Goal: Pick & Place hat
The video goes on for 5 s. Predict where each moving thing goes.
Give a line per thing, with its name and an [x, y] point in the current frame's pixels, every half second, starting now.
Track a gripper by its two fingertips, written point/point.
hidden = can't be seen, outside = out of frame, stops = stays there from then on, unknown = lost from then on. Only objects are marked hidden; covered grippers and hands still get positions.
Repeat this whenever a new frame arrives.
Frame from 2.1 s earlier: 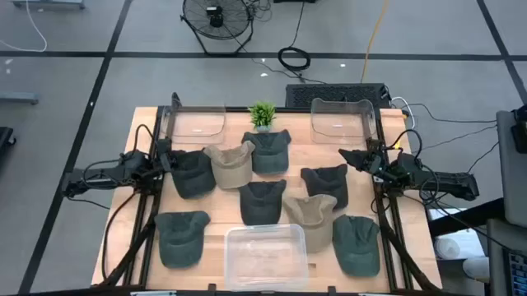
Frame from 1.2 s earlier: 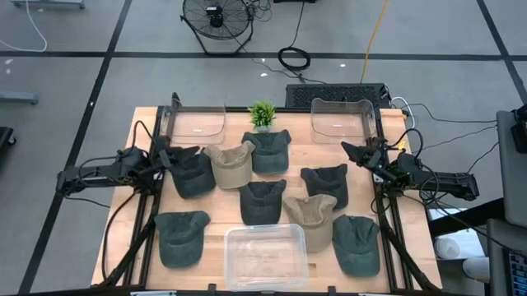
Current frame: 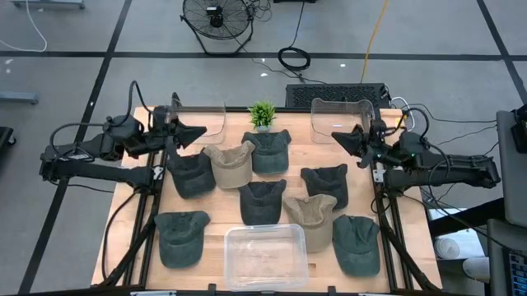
robot's left gripper: [209, 130]/[209, 130] [221, 133]/[221, 134] [227, 138]/[228, 138] [232, 141]/[234, 147] [232, 149]/[236, 160] [231, 152]/[237, 166] [234, 154]/[239, 164] [233, 158]/[237, 167] [230, 158]/[233, 168] [229, 163]/[231, 169] [227, 170]/[227, 170]
robot's right gripper: [331, 134]/[331, 134] [310, 145]/[310, 145] [306, 147]/[306, 147] [307, 144]/[307, 144] [307, 145]/[307, 145] [309, 146]/[309, 146] stops

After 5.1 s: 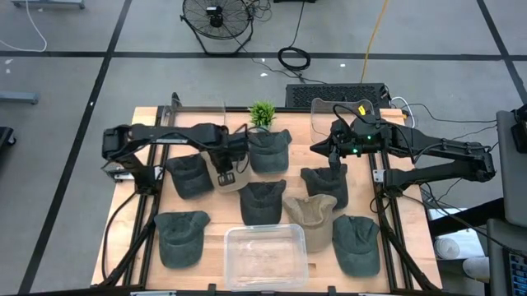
beige cap: [228, 168] [216, 145] [203, 122] [194, 108] [193, 110] [195, 116] [197, 121] stops
robot's left gripper: [226, 170]/[226, 170] [214, 139]/[215, 139] [195, 115]/[195, 116] [188, 107]/[188, 107] [186, 113]/[186, 114] [190, 118]/[190, 120] [193, 117]/[194, 121] [187, 108]/[188, 119] [215, 124]/[217, 128] [222, 117]/[223, 119] [225, 122]/[226, 124]
robot's right gripper: [310, 148]/[310, 148] [308, 143]/[308, 143] [309, 139]/[309, 139] [311, 139]/[311, 139] [313, 138]/[313, 138] [313, 138]/[313, 138] [313, 138]/[313, 138] [313, 138]/[313, 138] [316, 146]/[316, 146] [302, 148]/[302, 147] [275, 137]/[276, 133]

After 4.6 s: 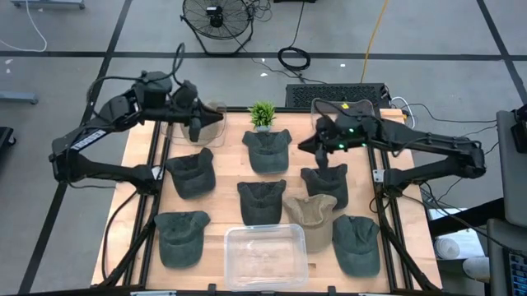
green cap: [268, 151] [268, 151] [268, 151] [268, 151] [268, 151] [268, 151] [271, 154] [274, 158] [276, 160] [278, 163] [295, 147]
robot's left gripper: [223, 115]/[223, 117] [226, 124]/[226, 126] [218, 125]/[219, 127] [214, 126]/[214, 128] [213, 127]/[214, 129] [212, 129]/[213, 131] [212, 131]/[212, 133] [211, 138]/[211, 140] [211, 140]/[211, 142] [211, 139]/[212, 141] [213, 128]/[214, 130]
robot's right gripper: [297, 146]/[297, 144] [270, 139]/[272, 134] [263, 151]/[265, 145] [265, 156]/[266, 149] [268, 154]/[270, 145] [269, 156]/[270, 147] [271, 158]/[273, 151] [271, 162]/[272, 154] [272, 167]/[274, 157] [276, 165]/[276, 164] [290, 152]/[290, 152]

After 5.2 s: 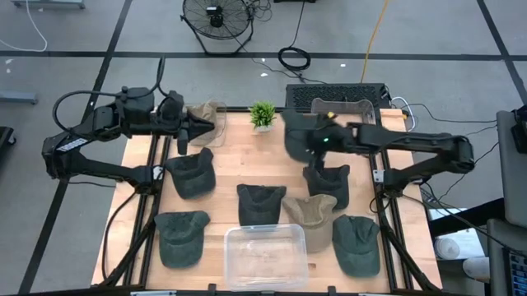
green cap: [306, 136] [337, 103] [343, 111] [342, 112] [342, 116] [342, 118] [342, 118] [342, 116] stops
robot's right gripper: [304, 138]/[304, 138] [330, 110]/[330, 110] [336, 118]/[336, 117] [333, 115]/[333, 115] [335, 121]/[337, 118] [337, 128]/[342, 122] [336, 159]/[339, 159] [328, 150]/[330, 150] [324, 139]/[326, 139] [321, 143]/[323, 143] [327, 146]/[329, 146]

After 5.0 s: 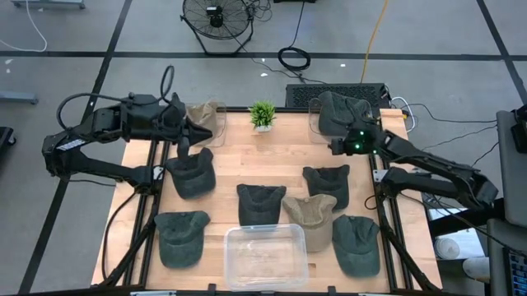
black cap: [192, 173] [192, 173] [192, 173] [192, 173] [192, 173] [192, 173] [192, 173] [192, 174] [191, 176] [191, 178] [209, 175]
robot's left gripper: [212, 134]/[212, 136] [208, 137]/[210, 146] [193, 157]/[198, 165] [185, 172]/[189, 181] [185, 179]/[189, 188] [177, 173]/[181, 182] [181, 170]/[187, 179] [184, 173]/[190, 181] [186, 179]/[189, 183] [188, 183]/[189, 184] [198, 177]/[198, 178]
robot's right gripper: [327, 146]/[329, 146] [326, 143]/[326, 142] [317, 153]/[318, 152] [312, 154]/[313, 152] [317, 141]/[318, 138] [323, 144]/[323, 142] [319, 145]/[320, 143] stops

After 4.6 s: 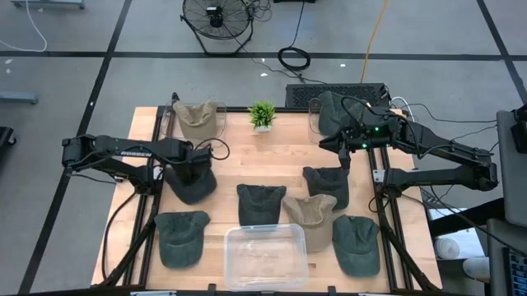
black cap: [191, 178] [214, 175] [236, 171] [264, 194] [267, 232] [265, 243] [265, 246] [264, 250] [263, 255] stops
robot's left gripper: [190, 183]/[190, 183] [201, 178]/[201, 178] [223, 171]/[223, 171] [253, 205]/[253, 205] [255, 240]/[256, 241] [259, 250]/[259, 250] [259, 252]/[259, 253] [261, 240]/[263, 253] [250, 229]/[251, 239] [290, 205]/[292, 213] [287, 218]/[289, 226]
robot's right gripper: [319, 145]/[319, 143] [319, 140]/[320, 138] [319, 139]/[320, 137] [334, 153]/[334, 151] [342, 156]/[342, 153] stops

